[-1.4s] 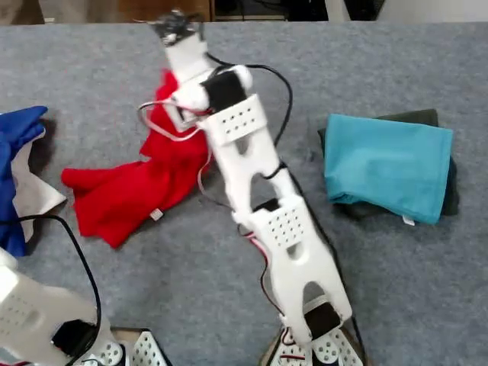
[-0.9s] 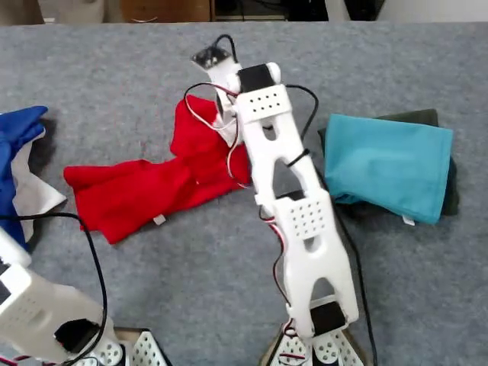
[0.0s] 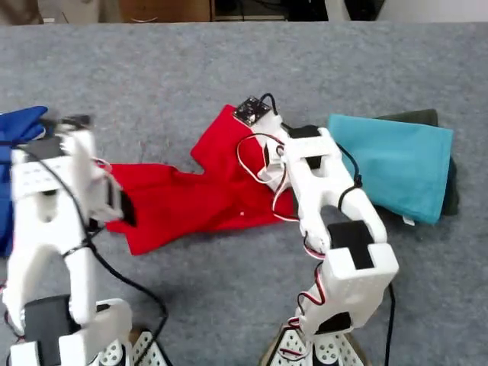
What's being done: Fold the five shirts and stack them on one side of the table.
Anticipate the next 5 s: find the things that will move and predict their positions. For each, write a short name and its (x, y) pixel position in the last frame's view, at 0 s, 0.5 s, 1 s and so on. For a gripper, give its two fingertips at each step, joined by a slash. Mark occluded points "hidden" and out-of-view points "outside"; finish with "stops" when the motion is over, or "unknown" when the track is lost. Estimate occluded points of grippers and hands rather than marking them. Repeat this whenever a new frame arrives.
red shirt: (201, 185) (201, 185) (201, 185) (201, 185) (201, 185) (202, 182) (199, 183) (189, 192) (187, 199) (194, 202) (200, 205)
left gripper: (136, 226)/(95, 231) (143, 237)/(107, 240) (150, 248)/(118, 250) (158, 259)/(130, 259) (146, 254)/(137, 255) (124, 225)/(118, 226) (92, 212)/(86, 215) (70, 221)/(66, 226) (80, 253)/(75, 257) stops
right gripper: (290, 191)/(296, 187) (290, 191)/(296, 187) (290, 191)/(296, 187) (290, 191)/(296, 187) (290, 191)/(296, 187) (291, 189)/(297, 186) (290, 188)/(297, 184) (256, 188)/(262, 184) (216, 198)/(222, 193) (257, 199)/(263, 196) (292, 226)/(298, 223)

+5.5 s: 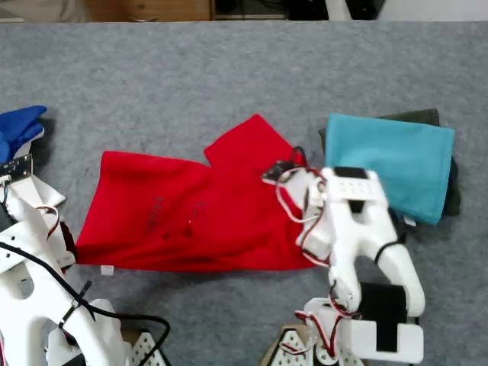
red shirt: (206, 207) (206, 207) (206, 207) (206, 207) (206, 207) (206, 207) (206, 207) (206, 207) (206, 207) (206, 206) (204, 197)
left gripper: (77, 255)/(72, 259) (77, 255)/(72, 259) (77, 255)/(72, 259) (77, 255)/(73, 259) (78, 255)/(73, 259) (78, 255)/(73, 259) (78, 255)/(73, 259) (78, 255)/(73, 259) (78, 255)/(73, 259) (75, 251)/(71, 256) (63, 236)/(59, 240)
right gripper: (321, 259)/(327, 256) (302, 228)/(315, 221) (258, 191)/(275, 181) (240, 181)/(256, 168) (238, 183)/(255, 169) (236, 185)/(253, 171) (236, 186)/(252, 173) (237, 184)/(250, 174) (237, 182)/(246, 176) (237, 176)/(242, 171) (236, 149)/(242, 144)

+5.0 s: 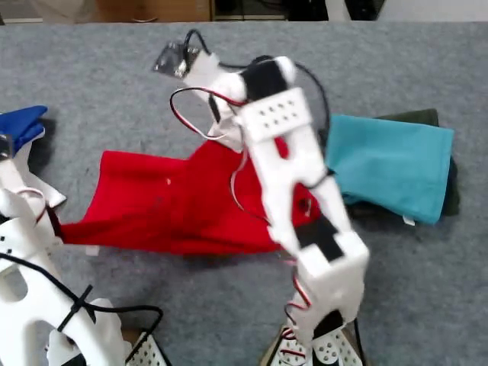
red shirt: (204, 197) (200, 150) (223, 210) (217, 216) (178, 161) (161, 156) (167, 177) (171, 196) (171, 199) (171, 203) (171, 204)
left gripper: (63, 236)/(59, 240) (25, 174)/(20, 178) outside outside (16, 114)/(10, 117) (40, 84)/(34, 88) (58, 118)/(52, 123) (60, 164)/(54, 167) (58, 181)/(52, 184) (56, 197)/(50, 201) (70, 211)/(55, 215)
right gripper: (236, 149)/(242, 144) (303, 69)/(313, 63) (429, 134)/(438, 129) (396, 111)/(405, 105) (286, 17)/(296, 12) (248, 24)/(256, 20) (244, 88)/(251, 83) (239, 162)/(244, 157) (246, 212)/(250, 205) (253, 261)/(255, 254) (252, 273)/(253, 250)

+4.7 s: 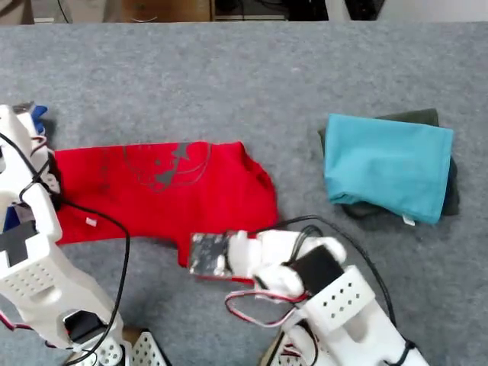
left gripper: (61, 207)/(55, 211) (76, 214)/(55, 217) (78, 207)/(50, 212) (61, 182)/(37, 189) (72, 178)/(47, 181) (81, 180)/(55, 180) (77, 204)/(57, 203) (74, 228)/(58, 227) (59, 230)/(47, 231) (56, 223)/(44, 224) (49, 228)/(39, 231)
right gripper: (252, 271)/(253, 264) (252, 275)/(253, 241) (253, 258)/(257, 214) (255, 211)/(267, 178) (257, 182)/(273, 159) (258, 165)/(277, 151) (257, 198)/(273, 182) (256, 231)/(269, 213) (247, 262)/(256, 243) (233, 274)/(239, 254) (224, 274)/(229, 255)

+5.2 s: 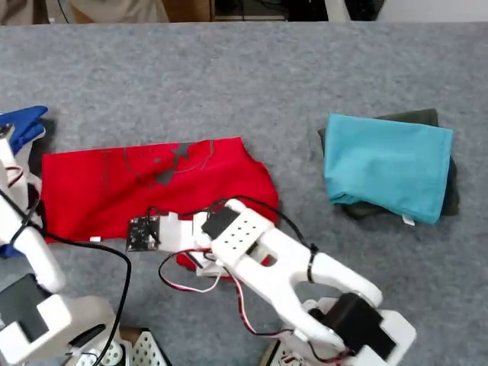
left gripper: (46, 234)/(36, 237) (37, 242)/(28, 246) stops
right gripper: (222, 271)/(226, 252) (219, 270)/(223, 251) (216, 269)/(221, 250) (207, 269)/(212, 250) (206, 274)/(211, 255) (205, 273)/(210, 254) (204, 273)/(209, 254) (210, 268)/(216, 249) (211, 273)/(216, 254) stops

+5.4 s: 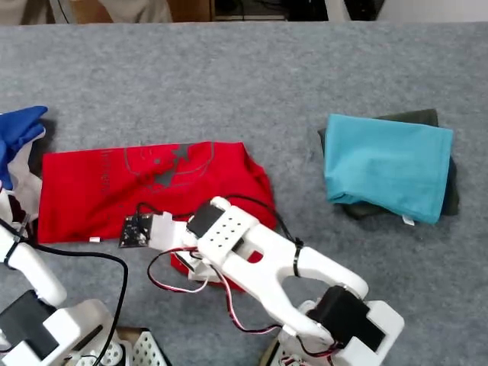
red shirt: (165, 204) (165, 204) (164, 203) (164, 204) (162, 199) (156, 189) stops
right gripper: (209, 277)/(213, 260) (208, 278)/(212, 266) (205, 281)/(208, 274) (203, 276)/(206, 269) (206, 238)/(210, 231) (206, 188)/(210, 181) (202, 178)/(206, 168) (203, 167)/(208, 154) (224, 190)/(230, 176) (240, 191)/(246, 177) (232, 165)/(238, 152)

